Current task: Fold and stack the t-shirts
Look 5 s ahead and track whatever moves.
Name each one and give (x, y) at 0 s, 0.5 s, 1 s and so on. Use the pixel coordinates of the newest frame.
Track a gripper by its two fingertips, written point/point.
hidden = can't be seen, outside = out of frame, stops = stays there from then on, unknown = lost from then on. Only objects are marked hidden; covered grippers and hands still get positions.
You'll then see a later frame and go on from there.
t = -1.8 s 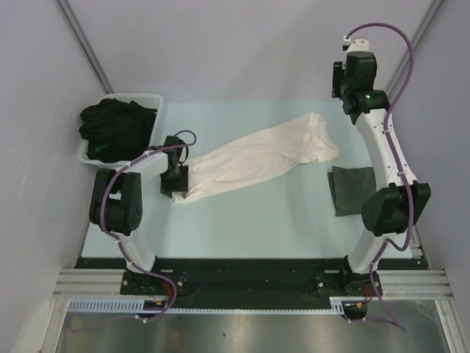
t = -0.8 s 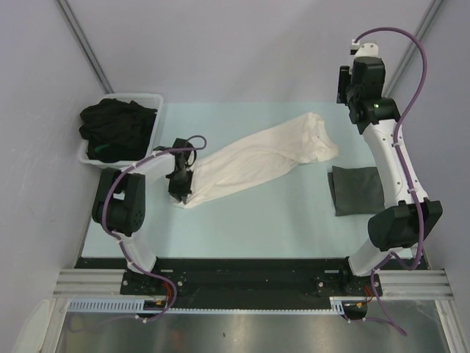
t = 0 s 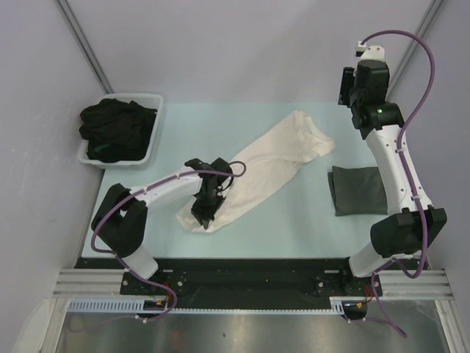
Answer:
white t-shirt: (262, 168) (266, 174) (262, 182) (261, 184) (261, 184) (261, 184) (261, 184) (261, 183) (263, 181) (265, 178) (266, 177)
robot's left gripper: (206, 227)/(206, 227) (227, 239)/(227, 239) (227, 237)/(233, 242) (232, 214)/(242, 222) (230, 196)/(242, 204) (228, 195)/(241, 203) (227, 195)/(240, 203) (226, 195)/(240, 203) (225, 197)/(239, 205) (226, 199)/(240, 207) (228, 200)/(241, 208)
robot's right gripper: (348, 92)/(363, 93) (344, 93)/(359, 95) (339, 110)/(354, 112) (327, 136)/(339, 138) (324, 144)/(335, 146) (321, 148)/(332, 150) (321, 144)/(330, 146) (323, 144)/(323, 144) (322, 133)/(322, 133) (319, 127)/(319, 127) (314, 121)/(314, 121)

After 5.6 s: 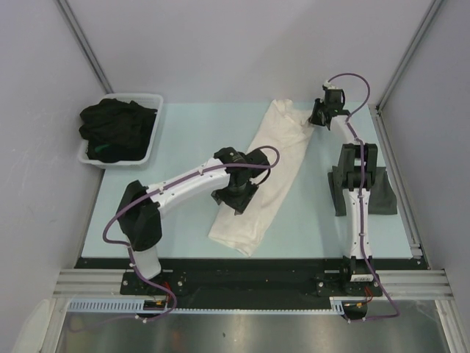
white t-shirt: (267, 175) (267, 175) (267, 175) (267, 175) (267, 175) (267, 175) (268, 176) (271, 179) stops
robot's left gripper: (221, 203)/(236, 212) (212, 221)/(228, 230) (208, 217)/(225, 221) (206, 228)/(222, 232) (207, 230)/(222, 234) (215, 236)/(216, 236) (216, 239)/(217, 239) (229, 245)/(229, 246) (234, 254)/(234, 254) (232, 251)/(232, 252) (235, 230)/(236, 230)
robot's right gripper: (310, 120)/(313, 121) (326, 102)/(330, 102) (320, 136)/(323, 136) (323, 146)/(327, 147) (329, 150)/(332, 151) (328, 149)/(331, 150) (326, 147)/(329, 148) (323, 143)/(326, 144) (323, 143)/(326, 144) (322, 143)/(325, 144) (321, 169)/(324, 170)

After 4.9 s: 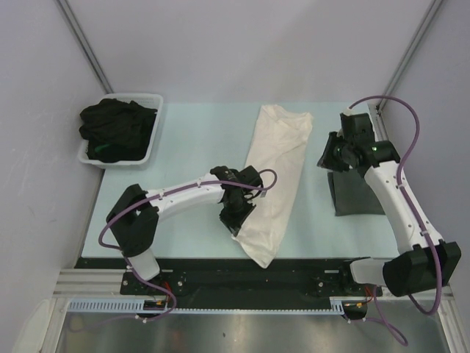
white t-shirt: (274, 182) (275, 177) (274, 168) (275, 162) (276, 157) stops
robot's left gripper: (236, 234)/(236, 234) (246, 214)/(246, 214) (241, 195)/(241, 195) (255, 179)/(255, 179) (257, 154)/(257, 154) (259, 151)/(260, 151) (262, 143)/(263, 143) (253, 144)/(261, 144) (242, 150)/(251, 150) (221, 136)/(234, 137) (212, 155)/(227, 156)
robot's right gripper: (319, 163)/(322, 164) (299, 198)/(305, 200) (290, 208)/(297, 212) (289, 200)/(298, 205) (300, 192)/(310, 197) (299, 193)/(309, 197) (298, 192)/(308, 196) (296, 192)/(307, 196) (290, 193)/(301, 197) (288, 191)/(300, 194) (286, 197)/(298, 200)

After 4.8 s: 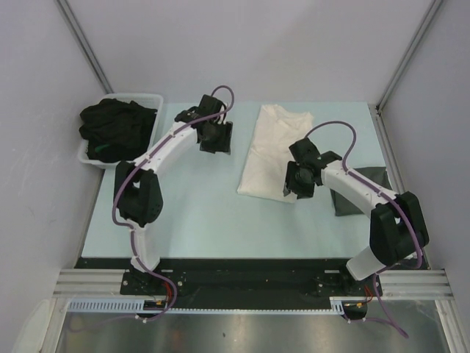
white t-shirt: (276, 154) (276, 154) (276, 154) (276, 154) (277, 155) (279, 157) (280, 159) (280, 162) (279, 181) (280, 175) (280, 170)
robot's left gripper: (216, 152)/(230, 153) (210, 155)/(225, 156) (204, 165)/(219, 167) (205, 174)/(220, 176) (220, 188)/(235, 188) (238, 196)/(252, 195) (252, 200)/(256, 200) (253, 203)/(253, 203) (248, 220)/(248, 220) (247, 187)/(247, 187) (260, 160)/(260, 160)
robot's right gripper: (286, 194)/(297, 197) (287, 198)/(298, 200) (285, 199)/(296, 201) (289, 199)/(290, 199) (294, 201)/(294, 201) (297, 202)/(297, 202) (300, 202)/(300, 202) (301, 202)/(301, 202) (301, 219)/(301, 219) (303, 195)/(303, 195) (314, 170)/(314, 170)

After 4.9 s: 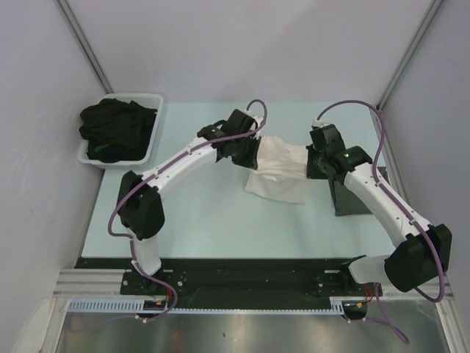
white t-shirt: (280, 171) (282, 169) (283, 164) (283, 158) (284, 149) (286, 144) stops
robot's left gripper: (255, 167)/(255, 167) (265, 154)/(265, 154) (261, 143)/(261, 143) (265, 137)/(265, 137) (268, 123)/(268, 123) (257, 124)/(267, 123) (241, 127)/(260, 126) (233, 127)/(253, 126) (225, 141)/(246, 140) (230, 147)/(250, 146) (233, 146)/(253, 147)
robot's right gripper: (311, 174)/(311, 174) (315, 165)/(315, 165) (312, 154)/(312, 154) (314, 147)/(314, 147) (318, 137)/(318, 137) (315, 132)/(316, 132) (325, 127)/(329, 127) (313, 117)/(315, 117) (301, 143)/(306, 144) (306, 157)/(312, 158) (308, 174)/(315, 176)

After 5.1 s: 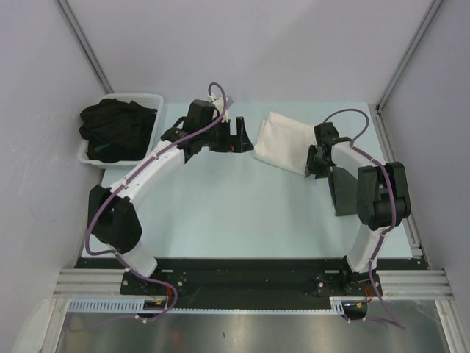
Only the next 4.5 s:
white t-shirt: (286, 143) (286, 143) (286, 143) (286, 143) (283, 149) (280, 163) (280, 184) (281, 190) (282, 191) (283, 193)
robot's left gripper: (233, 147)/(253, 148) (228, 152)/(249, 153) (227, 155)/(248, 157) (226, 157)/(247, 159) (228, 156)/(249, 158) (235, 144)/(255, 145) (245, 133)/(263, 131) (265, 154)/(281, 152) (268, 163)/(284, 160) (273, 166)/(288, 162)
robot's right gripper: (307, 175)/(315, 177) (303, 174)/(311, 177) (302, 171)/(310, 174) (301, 169)/(307, 171) (303, 170)/(303, 170) (286, 191)/(286, 191) (292, 219)/(292, 219) (297, 220)/(297, 220) stops

